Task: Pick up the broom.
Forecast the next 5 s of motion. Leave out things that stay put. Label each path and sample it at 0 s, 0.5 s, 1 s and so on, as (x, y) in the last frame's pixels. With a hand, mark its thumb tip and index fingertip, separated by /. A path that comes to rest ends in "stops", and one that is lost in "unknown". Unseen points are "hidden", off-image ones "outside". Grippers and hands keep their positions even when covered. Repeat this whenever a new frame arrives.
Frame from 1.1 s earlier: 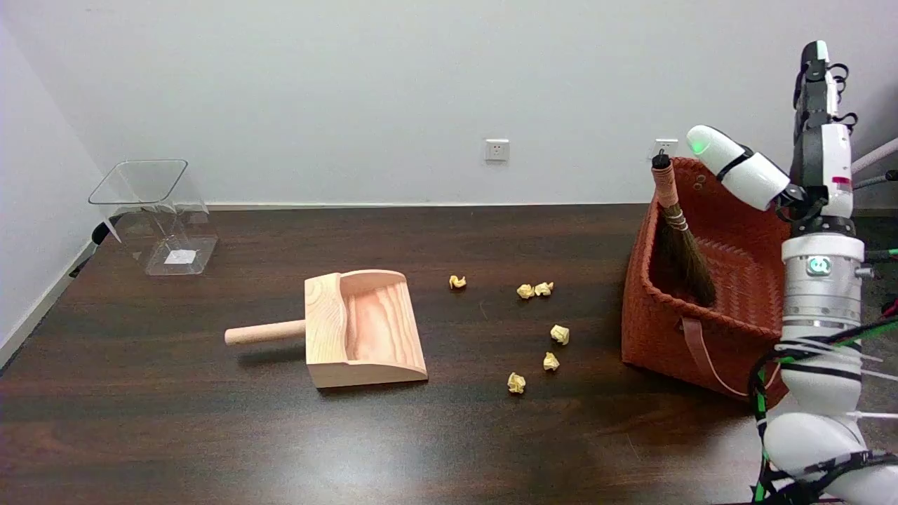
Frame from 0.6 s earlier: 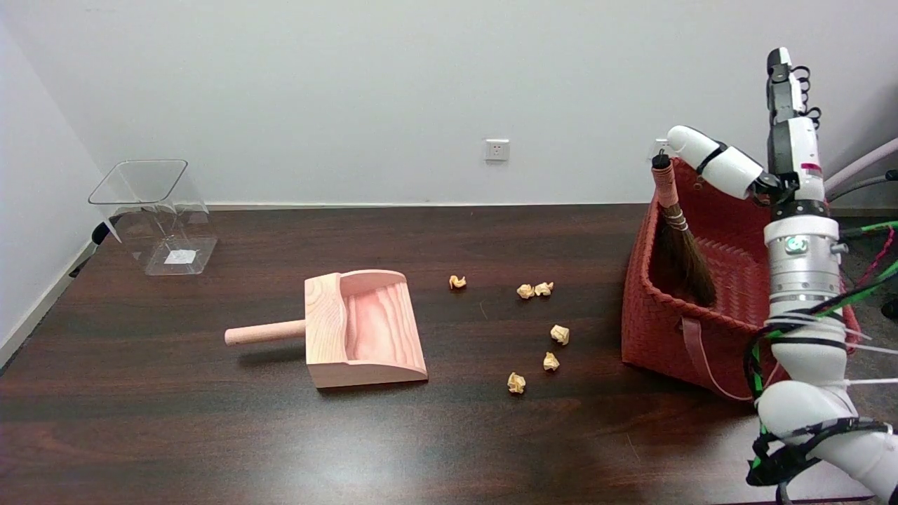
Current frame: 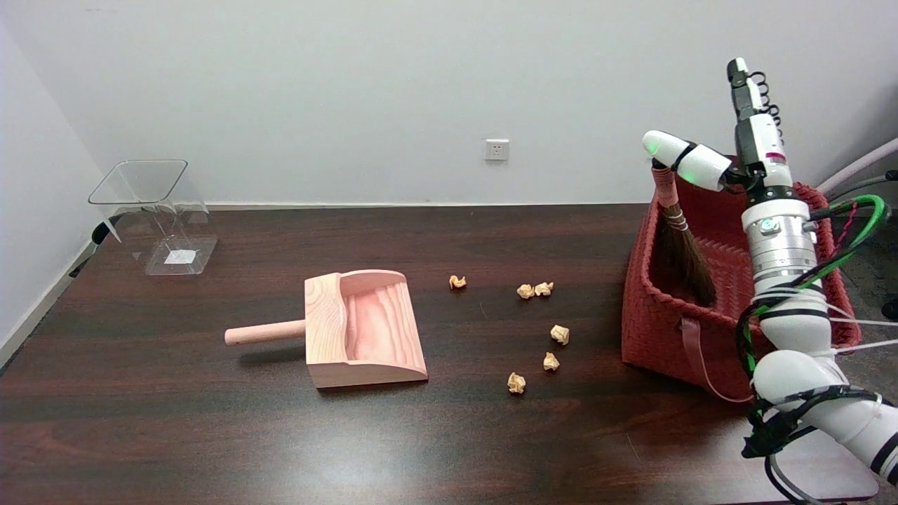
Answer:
small straw broom: (682, 236) (682, 236) (682, 236) (682, 236) (682, 236) (682, 236) (684, 236) (702, 242) (724, 232) (743, 199) (746, 162)
white robot hand: (648, 137)/(735, 62) (635, 150)/(720, 74) (625, 161)/(705, 86) (618, 171)/(693, 102) (612, 179)/(682, 117) (616, 187)/(678, 130) (628, 180)/(673, 141) (638, 176)/(670, 167) (655, 157)/(682, 158) (679, 115)/(708, 123) (693, 65)/(721, 80)

